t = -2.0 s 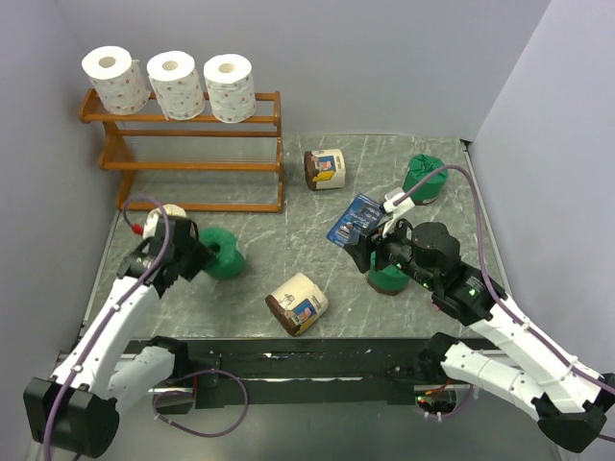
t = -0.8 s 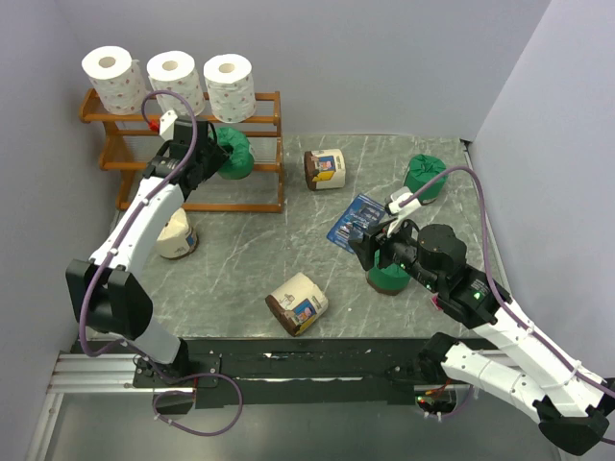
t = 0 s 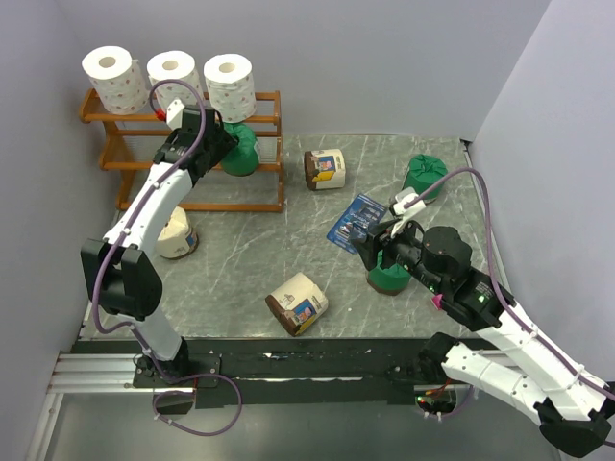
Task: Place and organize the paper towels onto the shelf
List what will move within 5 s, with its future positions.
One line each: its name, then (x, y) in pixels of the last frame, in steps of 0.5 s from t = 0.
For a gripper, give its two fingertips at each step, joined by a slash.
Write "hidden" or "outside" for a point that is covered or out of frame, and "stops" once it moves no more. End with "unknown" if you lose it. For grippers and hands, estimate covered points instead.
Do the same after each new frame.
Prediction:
green wrapped paper roll: (389, 270) (389, 270) (389, 270) (389, 270) (389, 270) (389, 270) (389, 270) (389, 270) (391, 269) (338, 242) (280, 239)
robot's left gripper: (215, 156)/(230, 141) (216, 148)/(231, 132) (213, 144)/(229, 128) (219, 160)/(235, 149) (232, 161)/(249, 151) (227, 169)/(248, 158) (211, 189)/(241, 179) (185, 231)/(218, 222) (179, 229)/(212, 220) (158, 231)/(191, 216) (140, 235)/(172, 216)
robot's right gripper: (352, 239)/(374, 225) (353, 239)/(374, 225) (353, 236)/(375, 223) (350, 237)/(371, 224) (353, 233)/(375, 223) (363, 236)/(387, 231) (370, 250)/(393, 248) (368, 261)/(390, 259) (373, 262)/(386, 261) (331, 222)/(342, 217) (257, 251)/(265, 243)

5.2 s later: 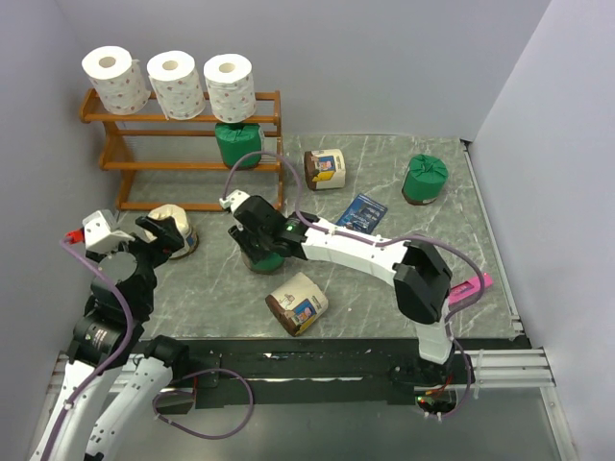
green wrapped paper roll: (262, 248) (263, 252) (263, 252) (264, 252) (266, 252) (265, 252) (239, 217) (199, 183) (176, 163) (179, 151) (180, 150)
robot's left gripper: (138, 236)/(170, 217) (162, 248)/(190, 227) (212, 253)/(235, 239) (228, 256)/(250, 244) (238, 256)/(260, 245) (245, 252)/(259, 246) (230, 227)/(244, 221) (174, 190)/(187, 180) (153, 168)/(164, 157) (158, 158)/(168, 148) (157, 150)/(170, 138)
robot's right gripper: (249, 253)/(258, 245) (246, 249)/(262, 235) (291, 240)/(311, 226) (311, 242)/(331, 229) (312, 243)/(333, 229) (313, 244)/(334, 230) (322, 243)/(344, 230) (326, 242)/(348, 228) (330, 240)/(352, 226) (333, 238)/(355, 225) (333, 237)/(356, 223)

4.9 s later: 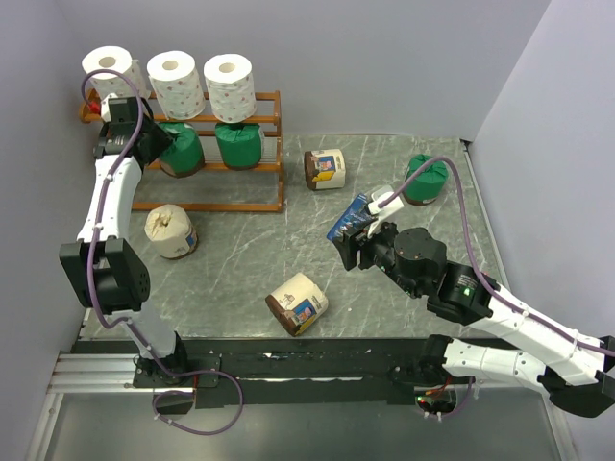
robot's left gripper: (157, 152)/(168, 141) (160, 142)/(175, 127) (155, 137)/(171, 121) (151, 155)/(165, 144) (165, 169)/(176, 160) (168, 166)/(179, 156) (156, 191)/(180, 170) (187, 233)/(212, 221) (194, 233)/(219, 227) stops
robot's right gripper: (333, 237)/(356, 223) (331, 237)/(354, 223) (335, 236)/(358, 223) (336, 237)/(359, 224) (333, 236)/(356, 223) (331, 233)/(354, 220) (333, 220)/(357, 210) (374, 184)/(398, 181) (411, 160)/(432, 165) (408, 163)/(428, 166) (409, 167)/(421, 169)

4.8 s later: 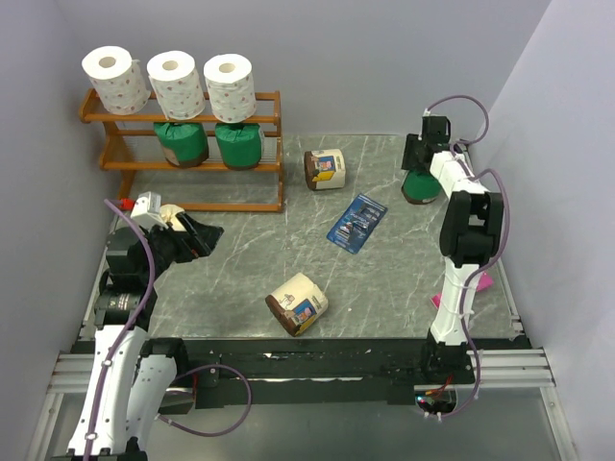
green wrapped paper roll: (424, 180) (415, 177) (402, 175) (319, 219) (267, 233) (249, 248) (248, 250) (249, 250) (250, 250) (250, 249) (248, 239)
robot's left gripper: (195, 233)/(221, 228) (194, 233)/(219, 228) (190, 235)/(216, 227) (178, 241)/(205, 229) (162, 245)/(189, 228) (154, 246)/(181, 226) (168, 245)/(195, 228) (215, 249)/(240, 236) (223, 250)/(246, 236) (229, 252)/(245, 243) (227, 241)/(240, 234)
robot's right gripper: (406, 167)/(424, 169) (409, 171)/(421, 172) (389, 163)/(401, 163) (309, 221)/(320, 217) (241, 225)/(250, 218) (231, 252)/(244, 240) (236, 239)/(255, 223) (285, 259)/(304, 243) (299, 255)/(319, 240) stops

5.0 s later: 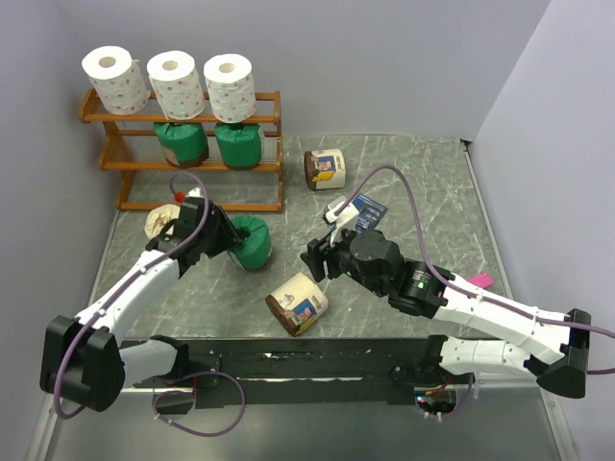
green wrapped paper roll: (249, 242) (197, 199) (144, 178) (126, 164) (125, 151) (126, 147) (128, 147) (128, 147) (126, 146) (129, 142) (131, 140)
robot's left gripper: (228, 244)/(241, 236) (176, 203)/(188, 193) (112, 191)/(122, 178) (105, 171)/(113, 158) (105, 156)/(113, 143) (102, 156)/(115, 138) (102, 149)/(115, 129) (92, 140)/(102, 125) (108, 166)/(112, 159) (116, 158)/(120, 150) (115, 176)/(129, 155)
robot's right gripper: (302, 254)/(322, 239) (310, 252)/(331, 237) (317, 250)/(338, 236) (318, 250)/(339, 235) (315, 249)/(337, 234) (313, 246)/(335, 231) (313, 246)/(335, 231) (314, 246)/(336, 231) (317, 244)/(339, 229) (313, 244)/(335, 229) (308, 246)/(330, 230)

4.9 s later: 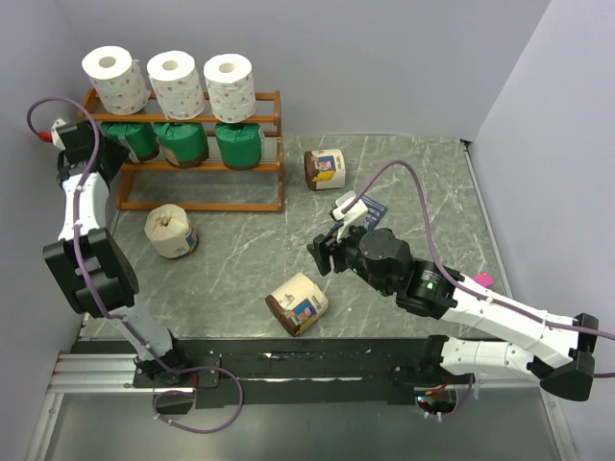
cream wrapped paper roll: (171, 231) (171, 231) (171, 231) (173, 231) (174, 230) (173, 230) (173, 230) (174, 230) (172, 224) (165, 210) (160, 202)
robot's left gripper: (116, 166)/(126, 150) (125, 203)/(139, 179) (132, 239)/(146, 216) (144, 248)/(157, 227) (148, 247)/(163, 225) (140, 234)/(155, 212) (144, 237)/(158, 218) (152, 237)/(163, 223) (155, 232)/(163, 220) (148, 215)/(156, 204) (141, 208)/(149, 197)
robot's right gripper: (308, 245)/(330, 229) (312, 248)/(334, 233) (315, 250)/(337, 235) (314, 251)/(336, 236) (317, 250)/(339, 235) (320, 250)/(342, 235) (322, 250)/(344, 235) (322, 250)/(344, 236) (327, 250)/(349, 236) (330, 249)/(353, 235) (331, 248)/(354, 234)

